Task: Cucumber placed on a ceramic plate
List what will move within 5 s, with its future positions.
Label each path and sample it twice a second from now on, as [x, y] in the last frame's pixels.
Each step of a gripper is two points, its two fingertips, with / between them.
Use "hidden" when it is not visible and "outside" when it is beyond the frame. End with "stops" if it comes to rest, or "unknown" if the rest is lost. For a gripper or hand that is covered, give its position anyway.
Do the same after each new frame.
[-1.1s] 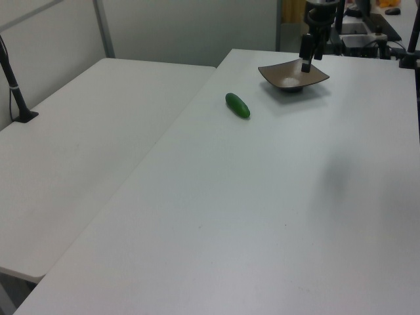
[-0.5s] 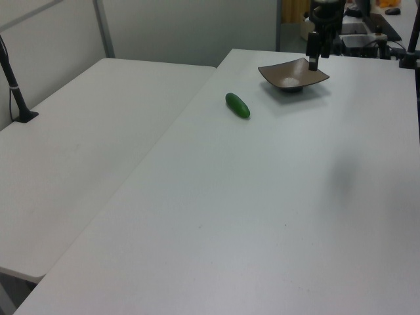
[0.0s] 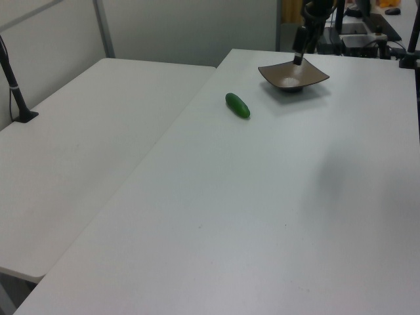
green cucumber: [238, 106] [238, 106] [238, 106] [238, 106] [238, 106] [237, 106] [237, 106] [236, 102] [242, 78] [258, 59] [280, 50]
gripper: [311, 54]/[299, 65] [283, 48]/[265, 54] [267, 50]/[246, 54] [255, 68]/[234, 71] [249, 90]/[228, 93] [246, 99]/[226, 103] [240, 104]/[229, 106] [239, 101]/[229, 103] [244, 74]/[234, 76] [259, 57]/[249, 59] [284, 42]/[275, 47]

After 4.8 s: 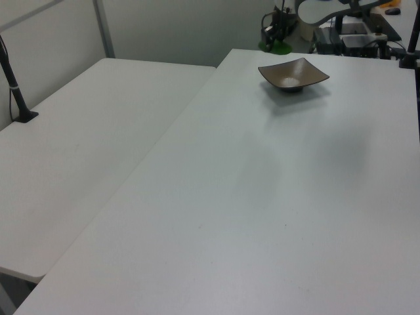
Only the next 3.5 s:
green cucumber: [275, 47] [289, 54] [300, 66] [302, 76] [297, 78] [297, 78] [302, 76] [300, 76]
gripper: [277, 47]/[267, 50] [295, 45]/[287, 50] [299, 61]/[288, 67] [301, 57]/[285, 66] [306, 48]/[290, 55] [320, 36]/[302, 44] [319, 43]/[306, 54] [321, 53]/[310, 66]

